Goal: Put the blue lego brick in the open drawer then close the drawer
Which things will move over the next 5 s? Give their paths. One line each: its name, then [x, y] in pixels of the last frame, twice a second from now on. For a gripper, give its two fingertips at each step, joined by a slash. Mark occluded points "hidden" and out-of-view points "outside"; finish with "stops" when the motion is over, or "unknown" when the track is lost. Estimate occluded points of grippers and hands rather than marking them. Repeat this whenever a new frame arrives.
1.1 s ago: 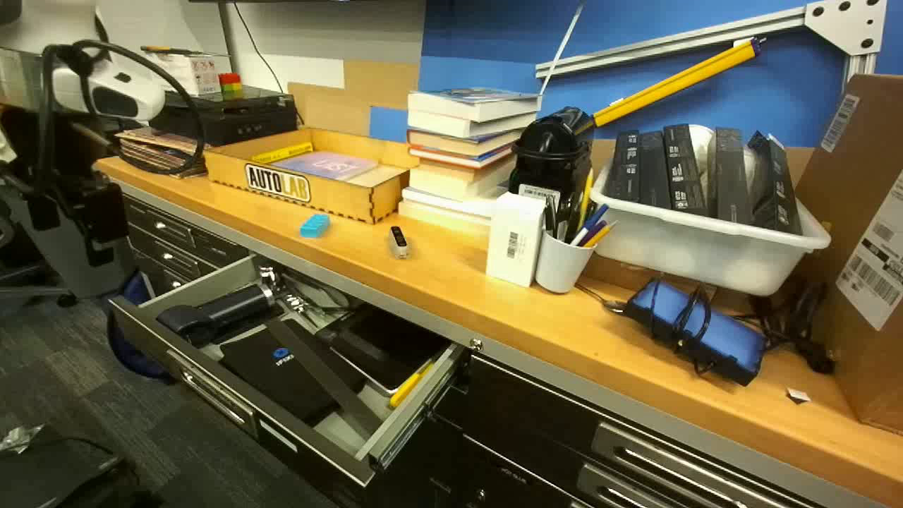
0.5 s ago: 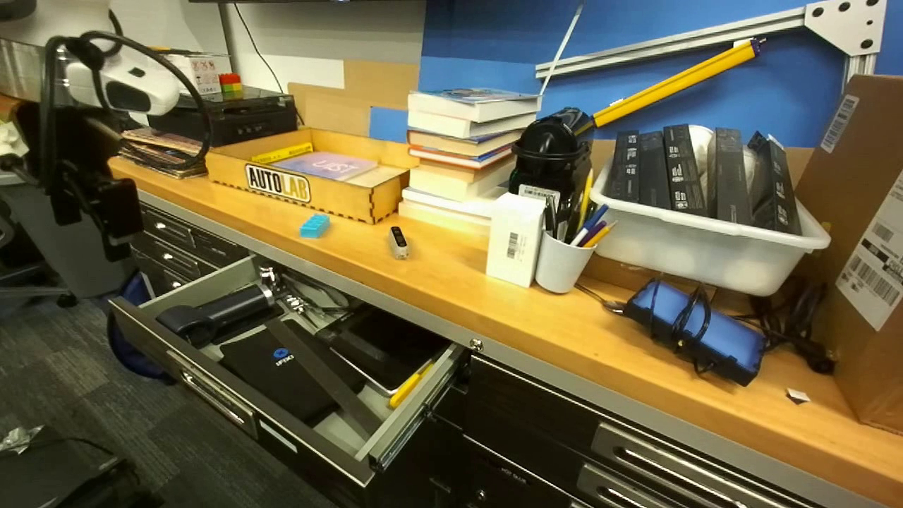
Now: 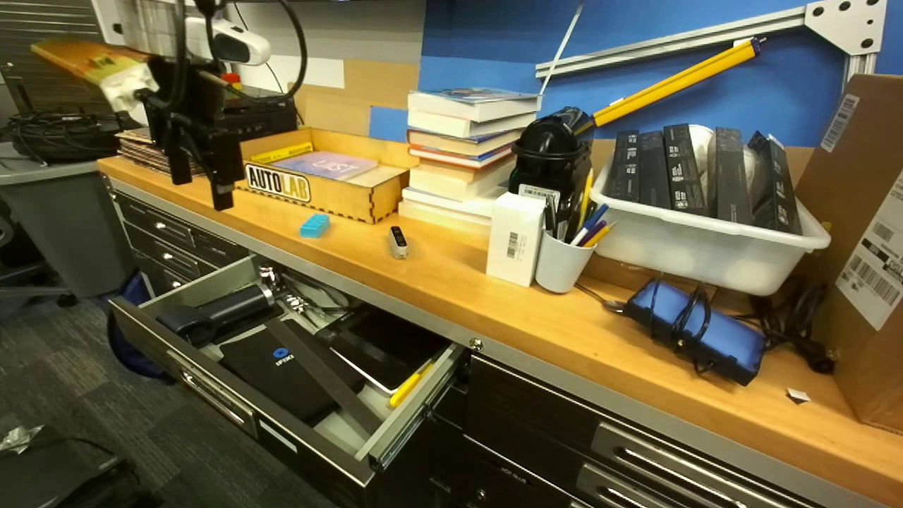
blue lego brick: [315, 226] [315, 226] [315, 226] [315, 226] [302, 234] [282, 246] [268, 267] [270, 311] [271, 343] [271, 343] [277, 339]
gripper: [223, 208]/[184, 186] [295, 203]/[259, 190] [325, 217]/[293, 205] [334, 228]/[304, 215] [323, 231]/[310, 224] [314, 231]/[306, 224] [267, 274]/[265, 264] [260, 314]/[261, 297] [213, 327]/[213, 290] [155, 363]/[144, 324] [168, 386]/[154, 349]

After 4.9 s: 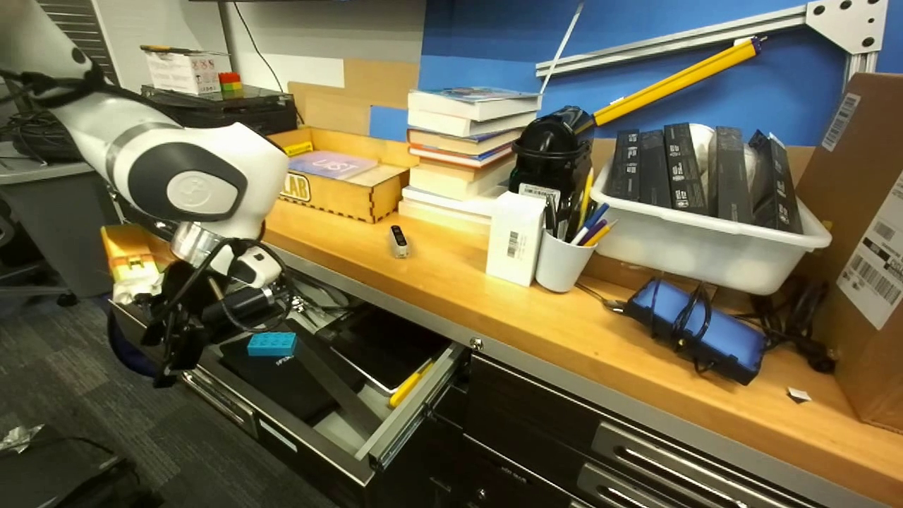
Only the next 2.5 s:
blue lego brick: [271, 343] [295, 328] [320, 312] [336, 302] hidden hidden
black drawer with metal handle: [293, 361] [319, 344] [344, 326] [366, 311] [380, 301] [388, 295]
gripper: [163, 385]/[149, 347] [191, 372]/[183, 338] [229, 349]/[220, 319] [260, 332]/[250, 307] [291, 315]/[281, 295] [281, 289]/[272, 269]

